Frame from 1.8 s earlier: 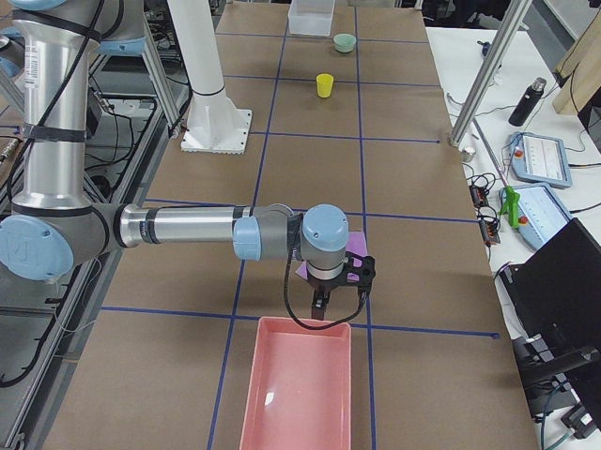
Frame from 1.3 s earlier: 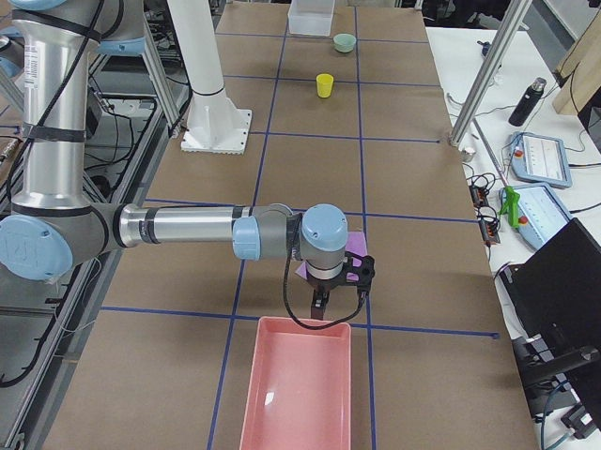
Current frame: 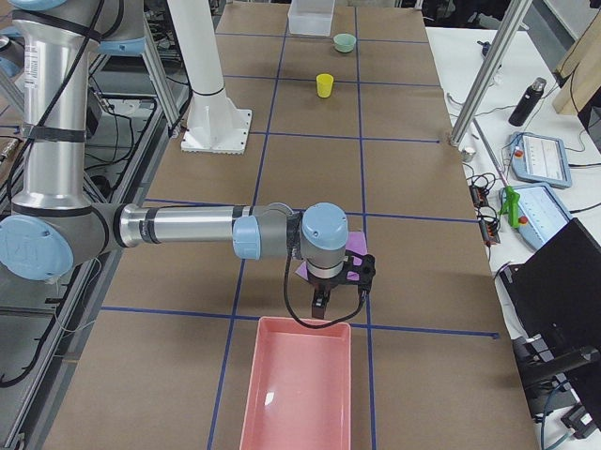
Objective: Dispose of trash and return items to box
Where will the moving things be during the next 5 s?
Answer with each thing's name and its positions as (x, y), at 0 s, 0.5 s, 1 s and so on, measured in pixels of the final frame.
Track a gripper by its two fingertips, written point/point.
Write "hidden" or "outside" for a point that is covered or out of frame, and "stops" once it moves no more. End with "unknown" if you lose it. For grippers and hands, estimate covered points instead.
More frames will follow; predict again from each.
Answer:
yellow cup: (324, 85) (324, 85) (324, 85) (324, 85) (324, 85) (324, 85) (324, 85) (323, 85) (326, 76) (333, 55) (341, 33)
robot's left gripper: outside outside (342, 3)/(343, 10) (335, 31)/(339, 37) (331, 57)/(336, 63) (325, 71)/(329, 79) (322, 76)/(326, 83) (322, 83)/(324, 85) (320, 80)/(320, 80) (330, 62)/(331, 63) (340, 35)/(340, 35)
robot's right gripper: (328, 280)/(321, 312) (328, 278)/(322, 311) (329, 278)/(322, 311) (329, 278)/(323, 311) (331, 276)/(325, 308) (331, 275)/(325, 307) (330, 275)/(324, 308) (330, 275)/(324, 308) (337, 267)/(332, 300) (348, 238)/(348, 266) (344, 219)/(345, 244)

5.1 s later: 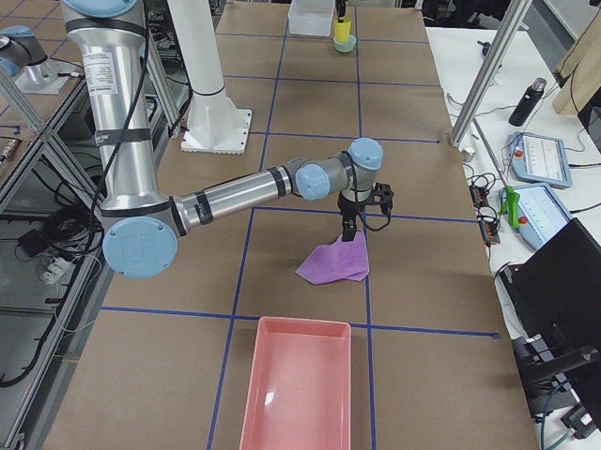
purple cloth: (335, 262) (335, 262) (335, 262) (335, 260) (334, 247) (333, 235) (335, 229) (338, 223) (338, 222) (334, 236) (328, 268)
yellow cup: (342, 30) hidden hidden hidden hidden hidden hidden hidden (316, 11) stops
robot's left gripper: (340, 31)/(340, 31) (339, 5)/(339, 5) outside outside outside outside outside (318, 8)/(318, 8) (317, 12)/(316, 13) (327, 7)/(323, 12) outside/(338, 1)
robot's right gripper: (344, 218)/(345, 242) (341, 221)/(344, 243) (343, 238)/(346, 259) (342, 250)/(345, 266) (341, 250)/(341, 251) (338, 222)/(338, 222) (346, 206)/(346, 207) (345, 199)/(345, 200) (340, 208)/(340, 209) (338, 217)/(338, 219) (331, 246)/(331, 247)

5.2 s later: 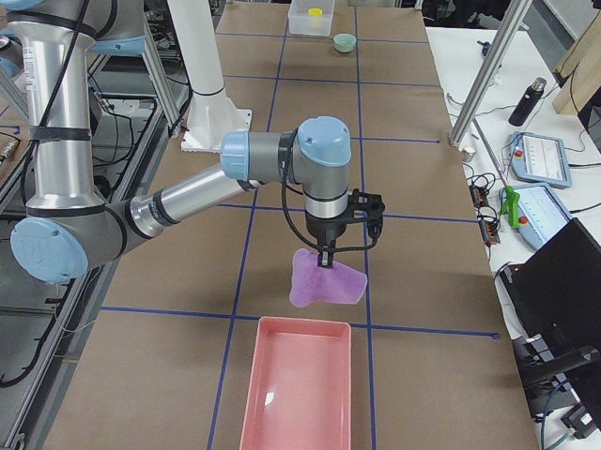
purple cloth: (325, 281) (307, 325) (294, 363) (292, 384) (294, 397) (295, 403) stops
robot's left gripper: outside outside/(358, 2) (359, 15)/(359, 22) (352, 24)/(353, 31) (350, 29)/(350, 36) (348, 34)/(348, 42) (347, 39)/(346, 45) (346, 43)/(346, 44) (347, 35)/(347, 35) (348, 4)/(348, 4) outside
robot's right gripper: (328, 265)/(328, 266) (312, 318)/(312, 320) (300, 355)/(300, 357) (294, 372)/(293, 374) (293, 366)/(292, 389) (306, 347)/(304, 388) (320, 324)/(319, 364) (325, 294)/(323, 332) (330, 280)/(325, 318) (329, 278)/(324, 314) (329, 275)/(323, 310)

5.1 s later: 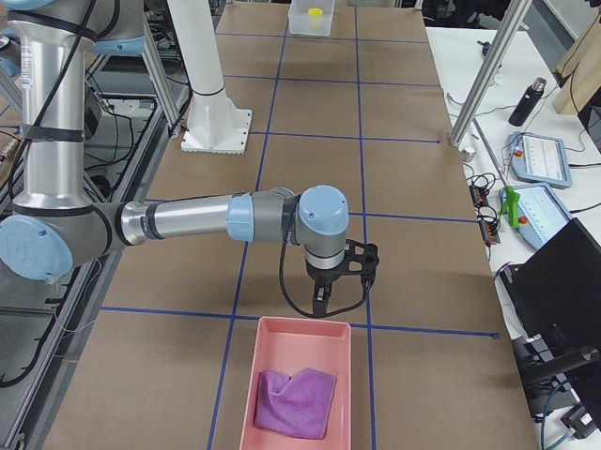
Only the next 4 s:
robot's left gripper: outside outside outside outside outside outside outside outside/(346, 2) outside

